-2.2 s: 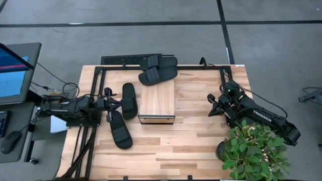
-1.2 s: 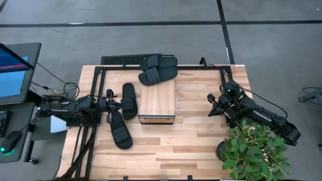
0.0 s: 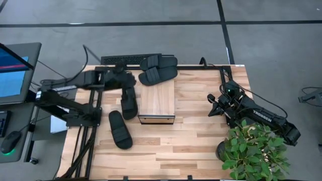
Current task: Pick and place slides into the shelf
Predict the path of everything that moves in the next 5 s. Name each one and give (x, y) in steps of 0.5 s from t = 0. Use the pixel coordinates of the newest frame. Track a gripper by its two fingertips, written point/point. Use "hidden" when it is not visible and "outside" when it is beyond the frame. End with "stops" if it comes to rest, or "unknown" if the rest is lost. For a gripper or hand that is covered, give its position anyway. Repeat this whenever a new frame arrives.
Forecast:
robot's left gripper: (136, 80)/(136, 80) (131, 67)/(131, 67) (134, 72)/(134, 72) (138, 75)/(138, 75) (140, 73)/(140, 73) (139, 68)/(139, 68) (140, 65)/(140, 65) (139, 69)/(139, 69) (141, 68)/(141, 68) (141, 68)/(141, 68) (141, 70)/(141, 70)

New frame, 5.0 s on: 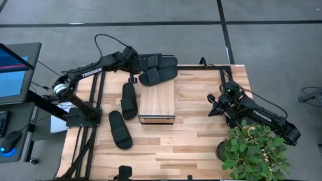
robot's left gripper: (141, 70)/(141, 70) (140, 71)/(140, 71) (140, 70)/(140, 70) (142, 68)/(142, 68) (141, 65)/(141, 65) (141, 66)/(141, 66) (137, 66)/(137, 66) (138, 79)/(138, 79) (141, 87)/(141, 87) (144, 87)/(144, 87) (143, 81)/(143, 81)

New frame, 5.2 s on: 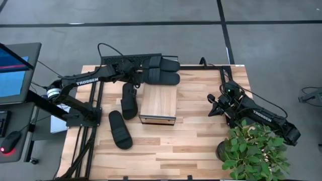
robot's left gripper: (143, 80)/(143, 80) (141, 82)/(141, 82) (127, 90)/(127, 90) (115, 102)/(115, 102) (114, 113)/(114, 113) (120, 128)/(120, 128) (119, 119)/(119, 119) (113, 125)/(113, 125) (108, 112)/(108, 112) (115, 112)/(115, 112) (112, 103)/(112, 103)

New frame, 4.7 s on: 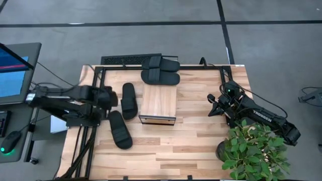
robot's left gripper: (113, 106)/(113, 106) (112, 95)/(112, 95) (114, 95)/(114, 97) (116, 101)/(115, 105) (113, 103)/(114, 107) (114, 103)/(114, 107) (116, 91)/(117, 95) (121, 82)/(122, 86) (124, 85)/(124, 88) (128, 83)/(127, 87) (129, 83)/(128, 86)

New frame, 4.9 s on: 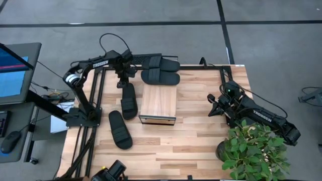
black slide sandal: (129, 101) (129, 101) (129, 101) (129, 101) (129, 101) (128, 100) (127, 98) (127, 95) (125, 91) (118, 89) (120, 87)
robot's left gripper: (129, 83)/(128, 86) (128, 83)/(127, 86) (129, 83)/(128, 86) (130, 82)/(129, 85) (127, 84)/(127, 87) (128, 85)/(128, 86) (125, 82)/(125, 82) (123, 77)/(123, 77) (122, 72)/(122, 72) (112, 70)/(112, 70) (108, 68)/(108, 68)

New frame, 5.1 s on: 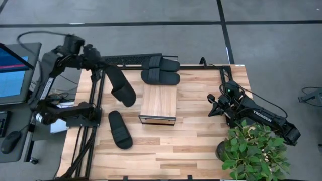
black slide sandal: (121, 86) (126, 74) (118, 79) (110, 84) (105, 88) (112, 89) stops
robot's left gripper: (107, 66)/(107, 66) (105, 59)/(105, 59) (103, 63)/(103, 63) (94, 69)/(94, 69) (100, 70)/(100, 70) (105, 78)/(105, 78) (107, 82)/(108, 83) (104, 84)/(105, 87) (105, 87)/(105, 90) (110, 86)/(110, 88) (110, 85)/(110, 88)

